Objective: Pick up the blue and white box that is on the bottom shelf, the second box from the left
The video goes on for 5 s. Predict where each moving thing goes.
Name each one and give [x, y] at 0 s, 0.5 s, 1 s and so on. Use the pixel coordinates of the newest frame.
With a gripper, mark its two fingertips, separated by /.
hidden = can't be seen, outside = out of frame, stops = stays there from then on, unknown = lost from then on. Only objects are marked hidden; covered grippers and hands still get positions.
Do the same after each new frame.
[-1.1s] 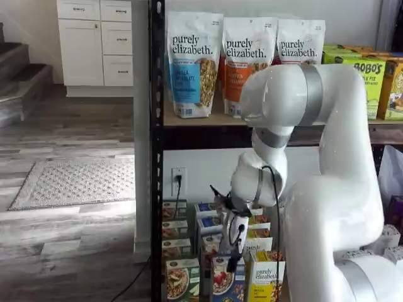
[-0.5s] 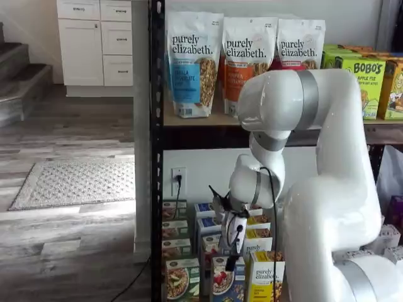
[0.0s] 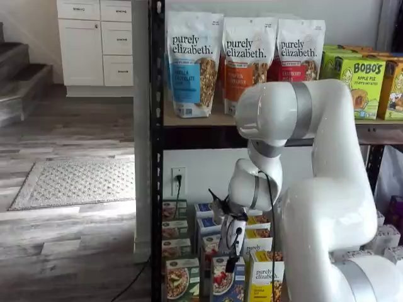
blue and white oatmeal box: [227, 288] [227, 288] [227, 288] [227, 288] [227, 288] [227, 288] [228, 288] [228, 289] [229, 289] [230, 293] [232, 297]
robot gripper: [229, 272]/[227, 262] [229, 273]/[226, 264] [228, 275]/[225, 266] [227, 278]/[224, 269] [228, 281]/[225, 271] [228, 282]/[226, 273] [228, 282]/[226, 274] [227, 282]/[226, 275] [227, 282]/[225, 276] [227, 286]/[226, 279] [230, 291]/[229, 284]

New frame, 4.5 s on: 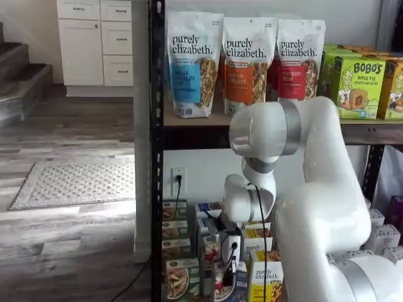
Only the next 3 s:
blue and white oatmeal box: [230, 293] [232, 297] [234, 300] [239, 292] [247, 277] [251, 262] [252, 254]
robot gripper: [227, 286]/[226, 279] [230, 291]/[229, 284] [232, 292]/[231, 286] [236, 283]/[234, 276] [245, 265]/[243, 258] [249, 249]/[247, 242] [250, 239]/[248, 233]

